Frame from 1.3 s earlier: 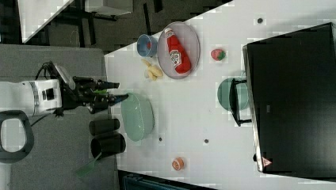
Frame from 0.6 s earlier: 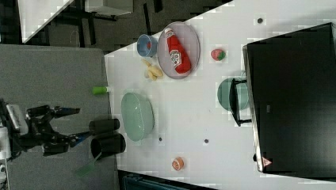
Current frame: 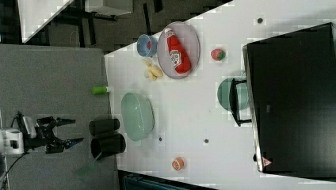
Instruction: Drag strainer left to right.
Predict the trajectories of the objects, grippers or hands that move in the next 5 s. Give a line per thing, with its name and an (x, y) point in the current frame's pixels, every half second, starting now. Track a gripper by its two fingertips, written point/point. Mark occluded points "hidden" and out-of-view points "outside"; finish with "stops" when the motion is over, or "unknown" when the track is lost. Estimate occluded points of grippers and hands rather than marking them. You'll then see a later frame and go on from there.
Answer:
green oval strainer: (138, 117) (138, 117) (138, 117) (138, 117) (142, 116) (147, 114) (152, 113) (163, 112) (175, 111) (183, 111) (188, 110)
robot gripper: (76, 121)/(84, 139) (100, 115)/(103, 135) (120, 111)/(121, 131) (137, 108)/(138, 127) (144, 107)/(145, 126) (149, 106)/(150, 126) (153, 106)/(154, 126) (163, 102)/(165, 125) (175, 100)/(178, 124) (177, 98)/(182, 122) (168, 97)/(175, 118)

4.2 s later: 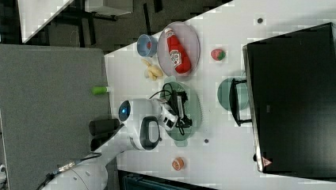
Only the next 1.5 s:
green oval strainer: (181, 111) (185, 110) (190, 110) (195, 110)
robot gripper: (181, 99)/(185, 124) (173, 97)/(179, 120) (164, 96)/(172, 116) (156, 94)/(166, 112)

